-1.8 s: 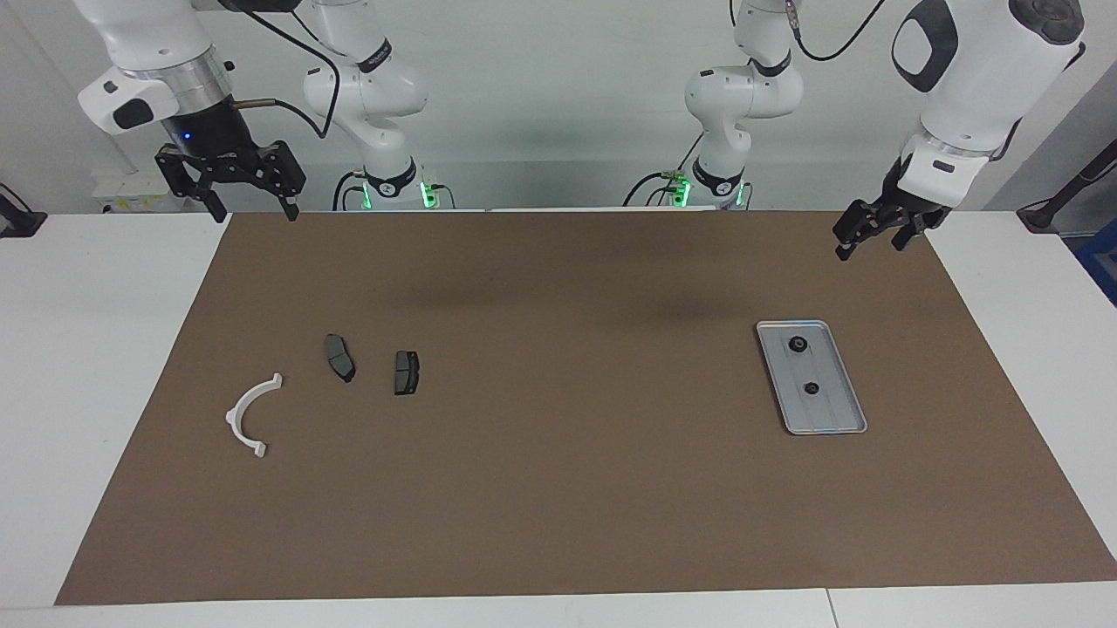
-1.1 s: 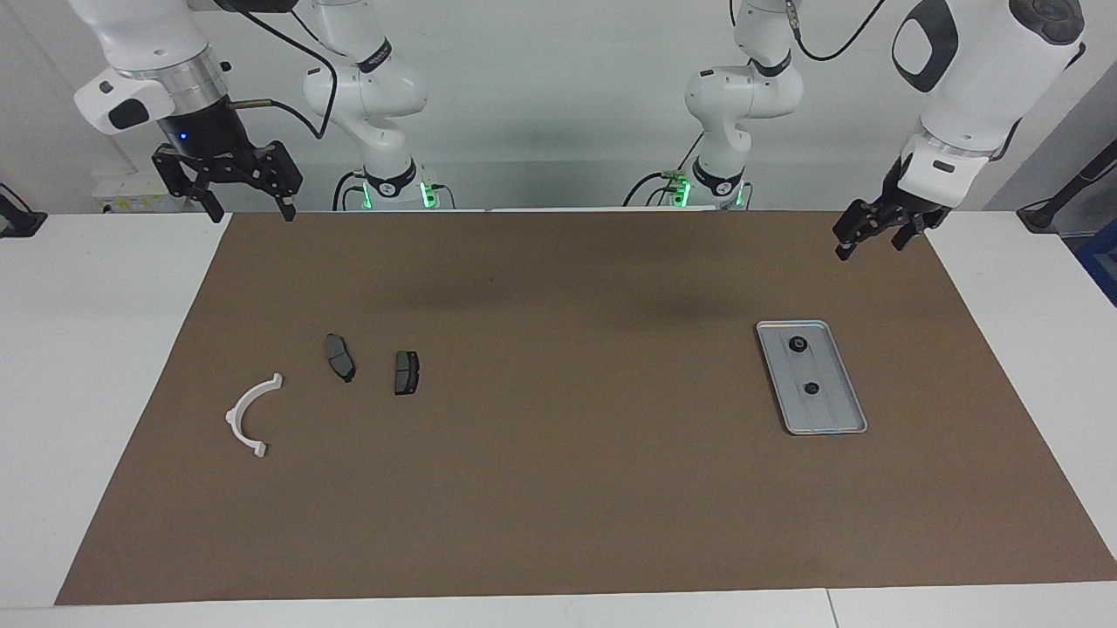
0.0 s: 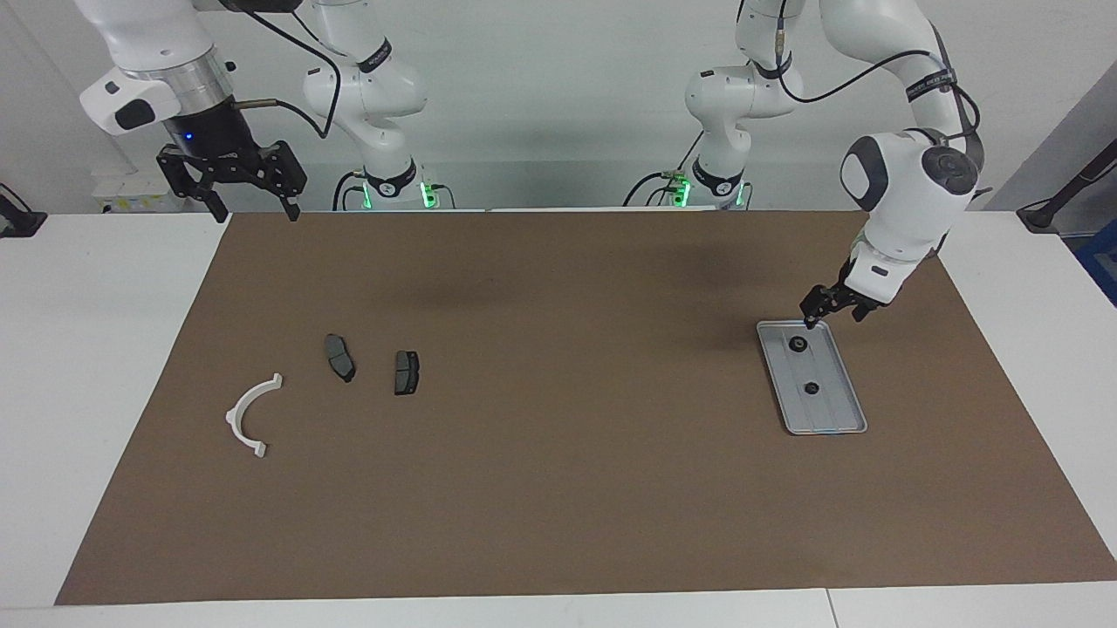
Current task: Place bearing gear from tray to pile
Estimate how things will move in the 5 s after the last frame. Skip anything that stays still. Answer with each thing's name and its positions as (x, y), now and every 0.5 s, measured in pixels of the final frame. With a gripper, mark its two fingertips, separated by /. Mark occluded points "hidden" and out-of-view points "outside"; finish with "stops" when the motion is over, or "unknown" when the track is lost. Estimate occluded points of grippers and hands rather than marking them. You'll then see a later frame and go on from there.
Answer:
larger black bearing gear: (798, 344) (798, 344) (798, 344) (798, 344) (797, 344) (790, 347) (734, 349) (640, 358) (583, 370) stops
robot's left gripper: (806, 331)/(847, 325) (795, 347)/(830, 343) (793, 350)/(824, 346) (792, 351)/(819, 348) (792, 351)/(815, 348) (794, 352)/(809, 350) (737, 352)/(753, 346) (611, 361)/(626, 355) (580, 375)/(595, 368) stops
robot's right gripper: (225, 218)/(292, 217) (226, 218)/(292, 217) (226, 218)/(292, 217) (226, 218)/(292, 217) (226, 218)/(293, 217) (225, 215)/(292, 213) (221, 212)/(288, 211) (220, 212)/(287, 211) (220, 207)/(287, 206) (228, 207)/(294, 205) (255, 215)/(319, 213)

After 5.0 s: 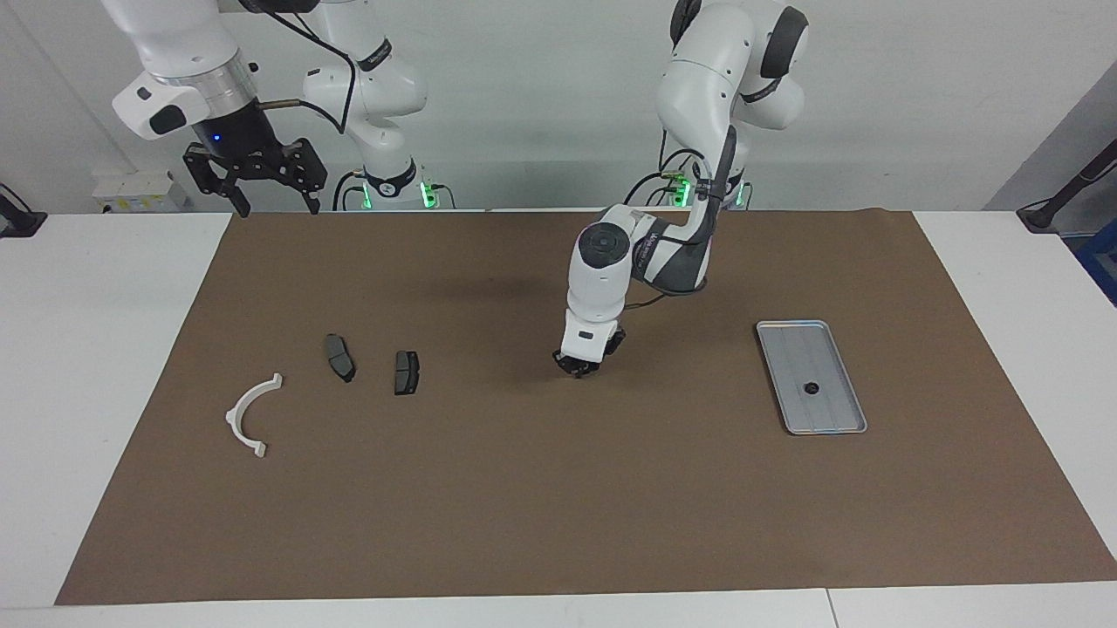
robot's left gripper: (576, 377)/(595, 367) (641, 381)/(679, 357) (779, 373)/(824, 361) (798, 380)/(837, 376) (797, 382)/(835, 379) (801, 386)/(833, 382) (800, 392)/(828, 389) (801, 393)/(825, 391) (801, 393)/(825, 391) (806, 393)/(817, 392) (815, 379)/(826, 377)
robot's right gripper: (258, 216)/(322, 214) (305, 246)/(365, 247) (385, 270)/(438, 279) (482, 312)/(528, 327) (542, 334)/(585, 354) (557, 355)/(594, 375) (565, 358)/(603, 378) (571, 354)/(608, 373) (566, 354)/(603, 373) (570, 357)/(599, 373) (577, 362)/(593, 371)

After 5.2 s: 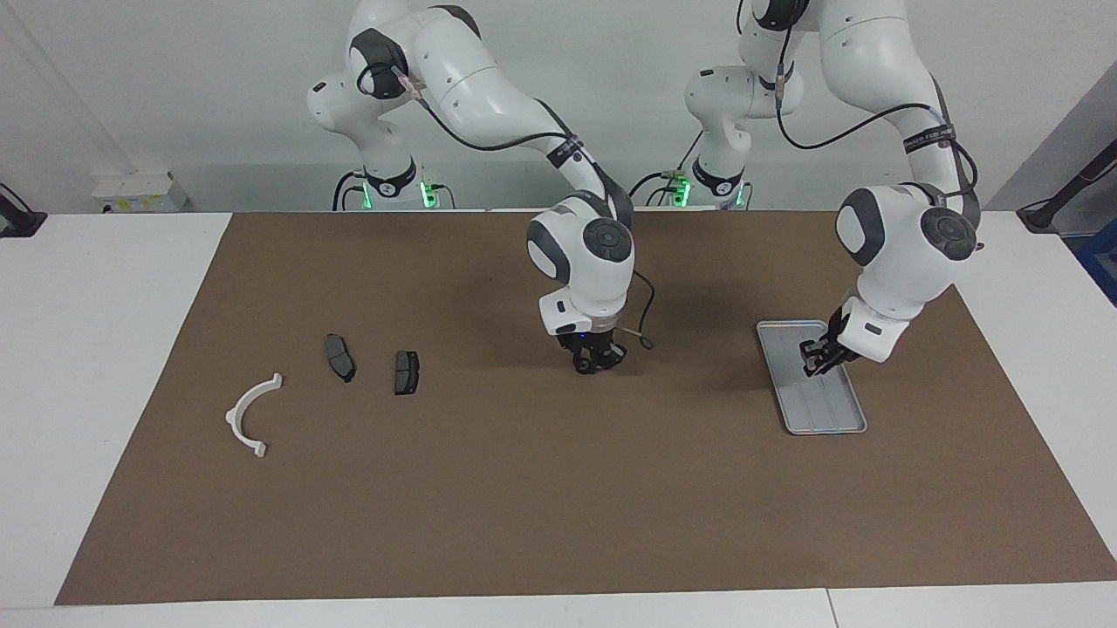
larger black bearing gear: (585, 366) (576, 372) (541, 384) (448, 409) (378, 434) (350, 448) stops
smaller black bearing gear: (812, 370) (795, 370) (768, 370) (632, 364) (575, 370) stops
robot's left gripper: (811, 374)/(822, 372) (793, 373)/(804, 370) (762, 372)/(772, 369) (618, 358)/(628, 354) (572, 380)/(582, 375) (563, 377)/(573, 371) (567, 380)/(577, 375) (582, 390)/(609, 372) (747, 339)/(785, 312) (846, 264)/(887, 242) (845, 262)/(887, 243)
robot's right gripper: (578, 363)/(593, 371) (570, 367)/(585, 375) (526, 383)/(543, 389) (438, 407)/(457, 410) (360, 436)/(381, 435) (339, 450)/(360, 448) (339, 450)/(359, 448) (338, 455)/(358, 452) (333, 447)/(375, 444) (392, 401)/(443, 407) (478, 367)/(525, 382)

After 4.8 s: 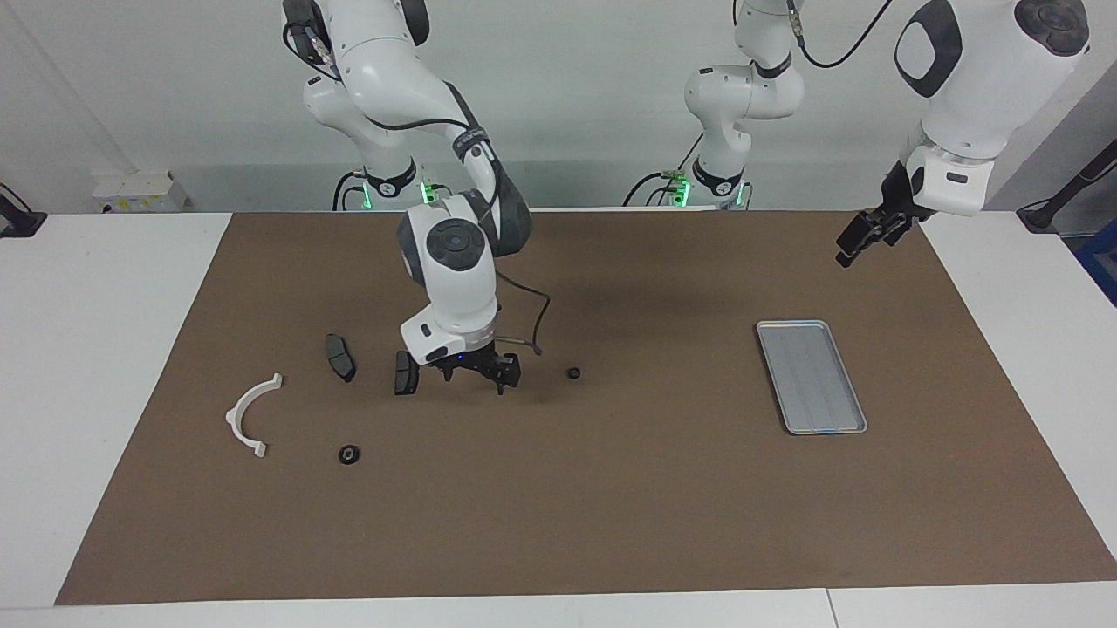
robot's right gripper: (453, 378)/(501, 390) (527, 349)/(571, 367) (551, 356)/(594, 374) (552, 364)/(594, 382) (550, 366)/(588, 383) (554, 365)/(588, 380) (560, 364)/(589, 377) (564, 367)/(586, 377) (564, 372)/(586, 382) (565, 373)/(578, 379) (565, 373)/(576, 378)

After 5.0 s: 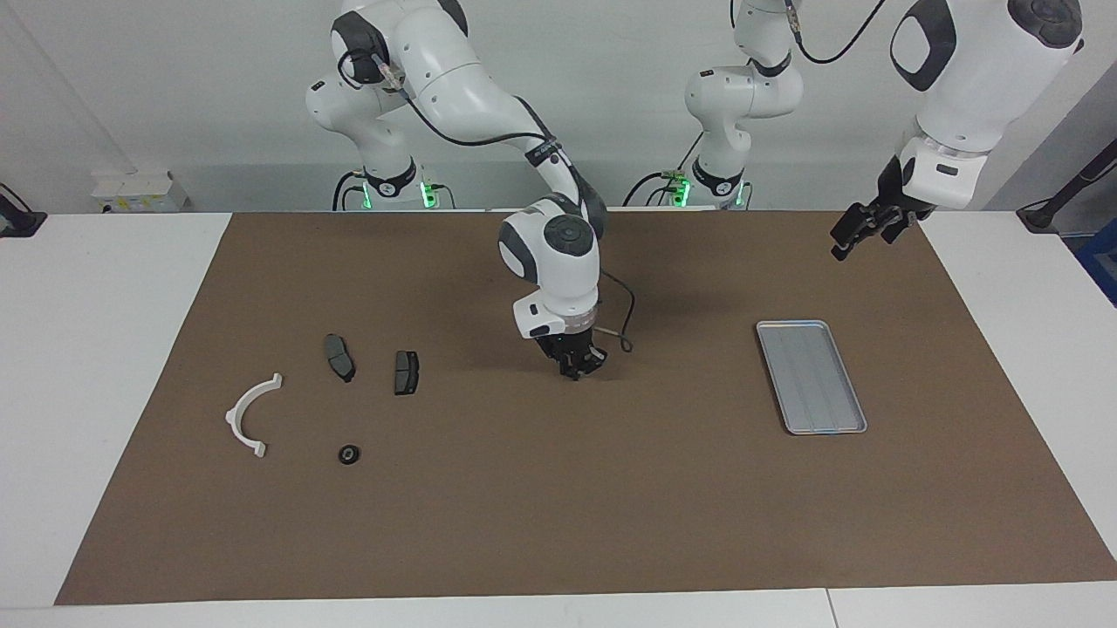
smaller black bearing gear: (569, 373) (502, 408) (397, 438) (333, 447) (311, 454) stops
robot's right gripper: (564, 373)/(575, 378) (501, 406)/(513, 410) (393, 439)/(406, 439) (323, 448)/(338, 446) (299, 457)/(313, 454) (297, 459)/(311, 457) (283, 459)/(328, 450) (283, 419)/(342, 412) (267, 333)/(331, 327) (256, 271)/(323, 268) (251, 261)/(319, 257)

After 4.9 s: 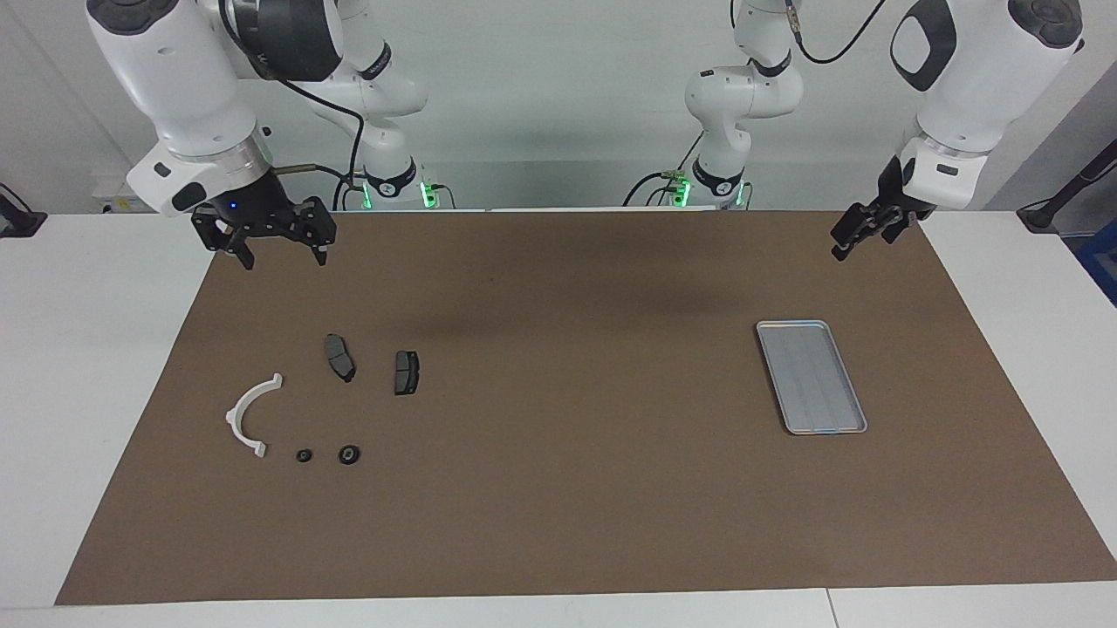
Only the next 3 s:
robot's right gripper: (253, 264)/(320, 260) (245, 252)/(312, 248) (245, 255)/(310, 251) (242, 249)/(308, 246) (241, 233)/(307, 230) stops

